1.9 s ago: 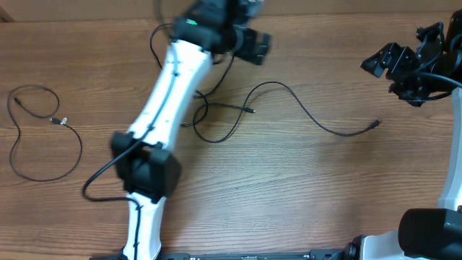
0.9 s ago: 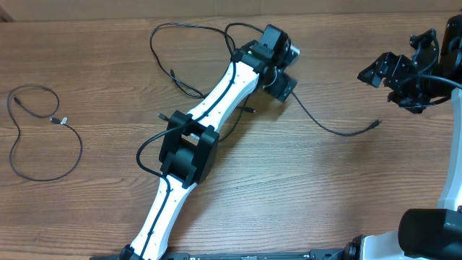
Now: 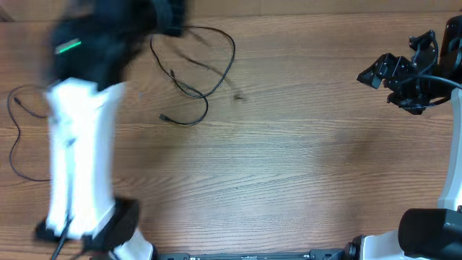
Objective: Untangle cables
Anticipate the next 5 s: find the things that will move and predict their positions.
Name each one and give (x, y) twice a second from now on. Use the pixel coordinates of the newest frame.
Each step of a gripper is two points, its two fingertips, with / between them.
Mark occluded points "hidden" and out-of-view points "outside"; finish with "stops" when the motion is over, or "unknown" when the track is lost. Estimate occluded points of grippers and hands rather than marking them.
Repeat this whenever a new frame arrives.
wavy black cable: (199, 58) (142, 64) (85, 69) (85, 91) (83, 119) (82, 136) stops
robot's left gripper: outside (32, 5)/(32, 5) (42, 21)/(42, 21) (50, 44)/(63, 39) (33, 47)/(71, 30) (16, 30)/(62, 11) (117, 29)/(152, 21) (153, 60)/(174, 47) (169, 72)/(186, 61) (176, 78)/(191, 70) (175, 83)/(187, 76)

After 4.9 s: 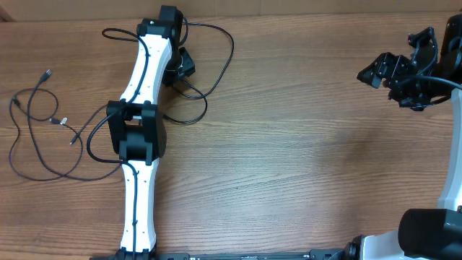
looped black cable: (192, 73) (190, 72) (132, 85) (74, 105) (64, 120) (70, 128) (71, 136) (68, 140) stops
robot's left gripper: (174, 83)/(187, 75) (180, 80)/(180, 80) (137, 28)/(138, 28) outside outside outside outside outside/(2, 46) (27, 64)/(61, 43) (56, 62)/(91, 47) (85, 56)/(121, 46)

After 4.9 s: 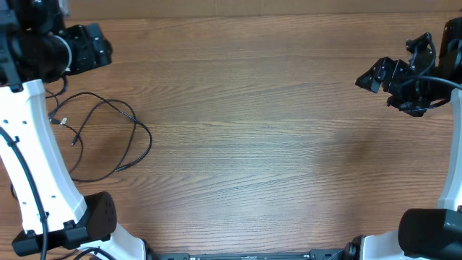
robot's left gripper: (79, 59)/(115, 47) (98, 53)/(135, 46) (120, 47)/(158, 44) (169, 43)/(204, 46) (209, 41)/(244, 50) stops
robot's right gripper: (359, 86)/(387, 101) (359, 86)/(387, 101) (359, 87)/(387, 102) (359, 88)/(386, 103) (366, 88)/(394, 102) (376, 100)/(413, 112) (381, 114)/(427, 123) (381, 113)/(424, 129) (378, 111)/(420, 127) (377, 94)/(423, 104) (371, 81)/(420, 84)

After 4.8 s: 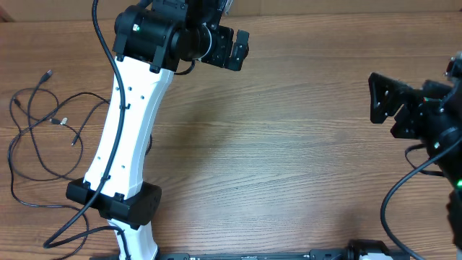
robot's left gripper: (207, 41)/(246, 51) (207, 41)/(246, 51) (207, 41)/(246, 51) (207, 41)/(246, 51) (207, 41)/(246, 51) (207, 41)/(246, 51) (207, 41)/(246, 51) (202, 34)/(242, 45) (120, 59)/(168, 69) (113, 127)/(159, 135) (114, 149)/(156, 151)
robot's right gripper: (374, 79)/(424, 84) (369, 95)/(416, 95) (364, 123)/(410, 122) (357, 132)/(399, 132) (351, 137)/(391, 138) (339, 144)/(376, 146) stops

